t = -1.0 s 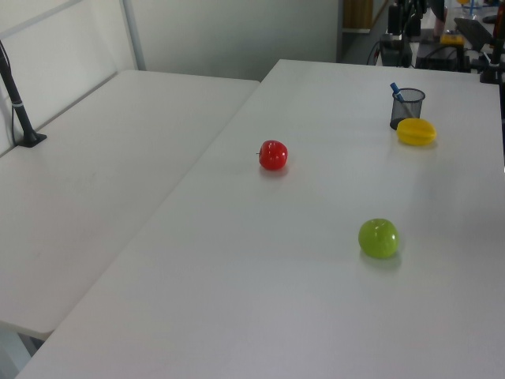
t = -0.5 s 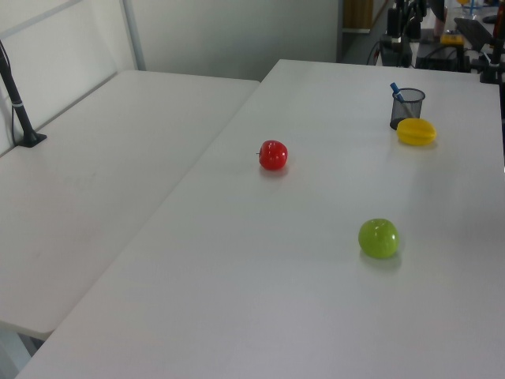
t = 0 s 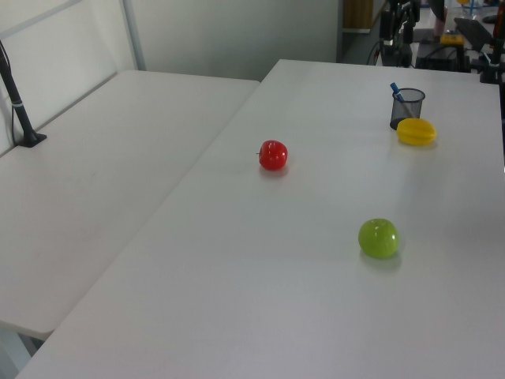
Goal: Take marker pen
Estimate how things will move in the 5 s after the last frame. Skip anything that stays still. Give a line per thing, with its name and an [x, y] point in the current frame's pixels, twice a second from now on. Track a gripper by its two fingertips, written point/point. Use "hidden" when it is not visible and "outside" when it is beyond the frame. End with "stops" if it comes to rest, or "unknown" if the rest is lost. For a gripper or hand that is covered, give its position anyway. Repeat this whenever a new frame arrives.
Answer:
blue and white marker pen: [404, 103] [404, 103] [404, 103] [404, 103] [404, 103] [404, 103] [404, 103] [405, 104] [405, 104] [402, 97] [391, 72]
gripper: [406, 43]/[389, 54] [378, 57]/[362, 68] [385, 49]/[371, 61] [396, 55]/[386, 68] [392, 74]/[386, 84] [396, 82]/[393, 89] [397, 83]/[394, 90] [398, 85]/[396, 91] [395, 86]/[394, 89] [393, 83]/[392, 86] [386, 47]/[384, 50]

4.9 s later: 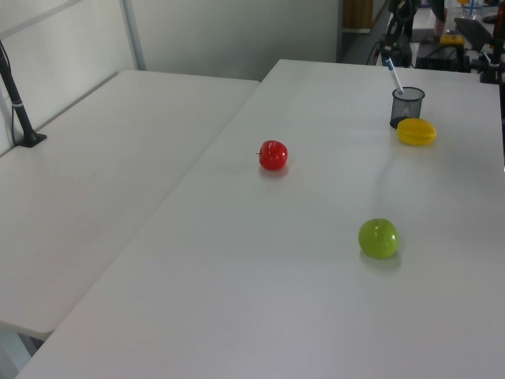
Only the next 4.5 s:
blue and white marker pen: [393, 73] [379, 64] [373, 88] [367, 119] [362, 158] [357, 183] [348, 187] stops
gripper: [387, 53]/[385, 56] [375, 40]/[373, 42] [368, 59]/[366, 61] [354, 96]/[352, 98] [347, 139]/[345, 141] [334, 170]/[333, 173] [328, 174]/[325, 181] [326, 157]/[319, 171] [354, 88]/[342, 100] [398, 41]/[384, 49]

